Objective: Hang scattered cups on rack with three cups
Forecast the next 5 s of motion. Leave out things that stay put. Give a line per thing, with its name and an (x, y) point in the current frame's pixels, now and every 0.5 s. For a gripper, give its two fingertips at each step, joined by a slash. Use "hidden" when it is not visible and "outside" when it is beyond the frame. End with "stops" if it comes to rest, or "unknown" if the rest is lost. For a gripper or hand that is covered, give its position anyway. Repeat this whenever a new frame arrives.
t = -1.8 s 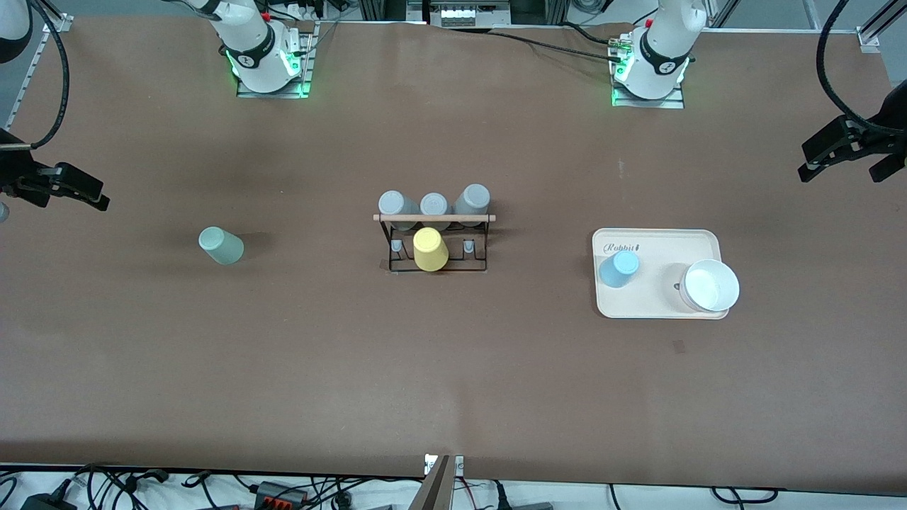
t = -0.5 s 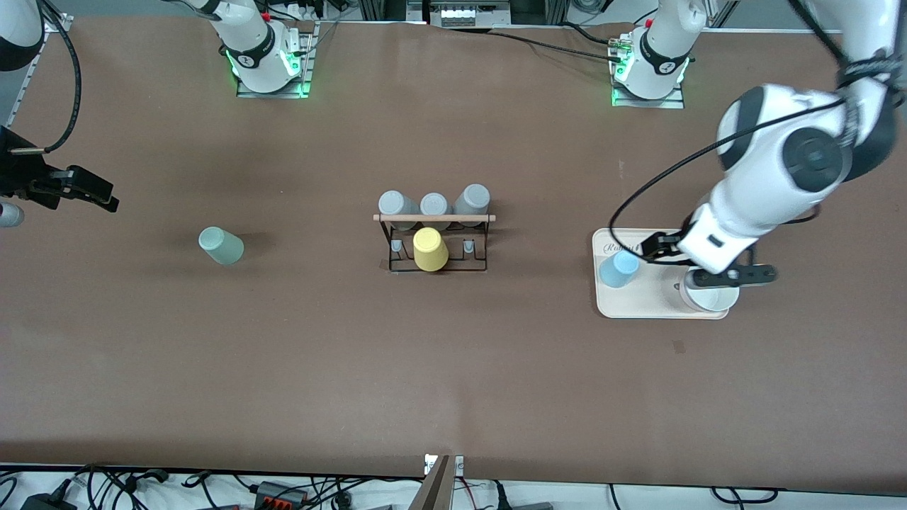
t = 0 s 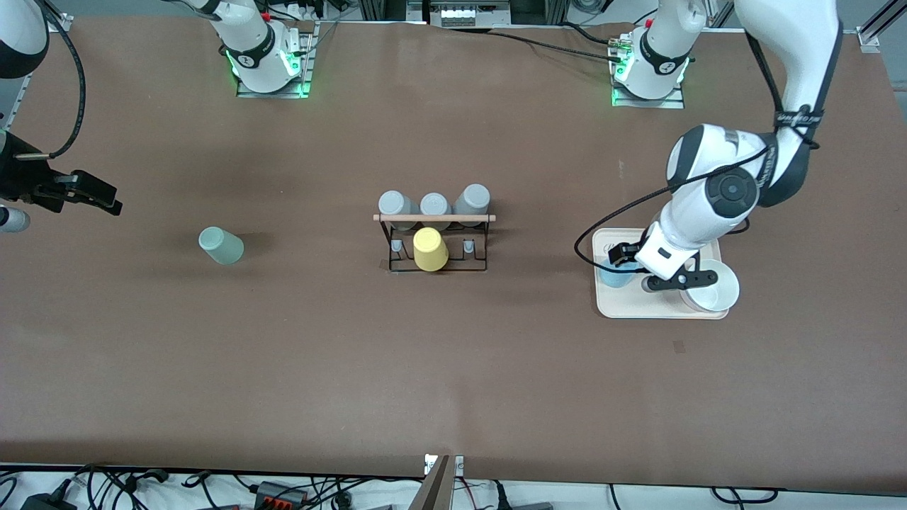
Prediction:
blue cup: (619, 268) (618, 268) (615, 271) (581, 271) (544, 271) (483, 262) hidden hidden hidden (471, 252) (471, 252)
robot's left gripper: (618, 263)/(658, 258) (607, 266)/(644, 260) (610, 268)/(636, 264) (602, 275)/(631, 271) (532, 258)/(562, 250) (471, 255)/(500, 244) (457, 250)/(485, 240) (458, 252)/(484, 242) (451, 256)/(489, 242) (506, 261)/(551, 244) (634, 245)/(687, 236)

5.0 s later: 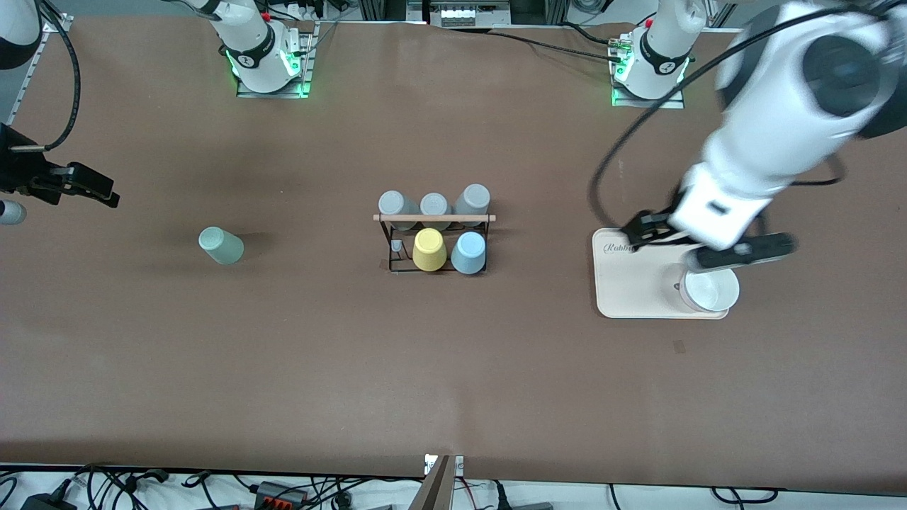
pale green cup: (221, 245) (221, 245) (221, 245) (221, 245) (221, 245) (221, 245) (221, 245) (221, 246) (222, 248) (225, 262) (237, 272)
robot's left gripper: (634, 245)/(687, 236) (745, 191)/(806, 192) (776, 153)/(841, 159) (788, 145)/(853, 150) (787, 145)/(852, 150) (788, 147)/(853, 152) (791, 152)/(857, 156) stops
robot's right gripper: (60, 200)/(114, 203) (60, 198)/(114, 200) (62, 198)/(115, 200) (74, 205)/(126, 208) (130, 240)/(175, 242) (171, 264)/(212, 264) (190, 254)/(229, 255) (191, 240)/(228, 242) (197, 238)/(231, 240) (201, 246)/(227, 246) (207, 265)/(238, 261)

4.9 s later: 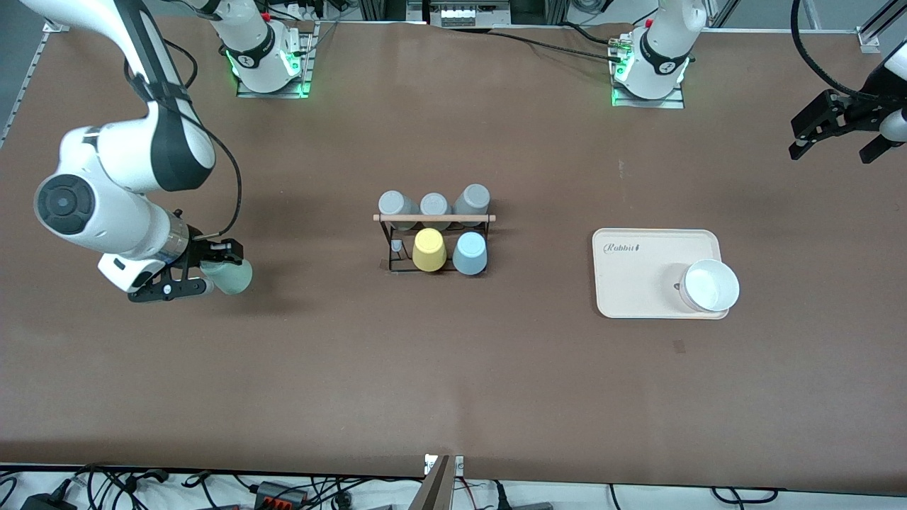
pale green cup: (228, 273) (292, 267) (355, 261) (390, 255) (399, 253) stops
robot's left gripper: (794, 155)/(860, 158) (795, 155)/(861, 158) (801, 174)/(868, 177) (799, 178)/(864, 180) (795, 177)/(860, 178) (786, 180)/(849, 182) stops
robot's right gripper: (206, 264)/(236, 261) (263, 264)/(295, 260) (346, 248)/(378, 249) (373, 240)/(404, 242) (381, 237)/(410, 239) (382, 239)/(410, 241) (376, 242)/(413, 245) (329, 256)/(374, 265) (191, 286)/(238, 298) (45, 263)/(102, 269) (32, 230)/(90, 233)

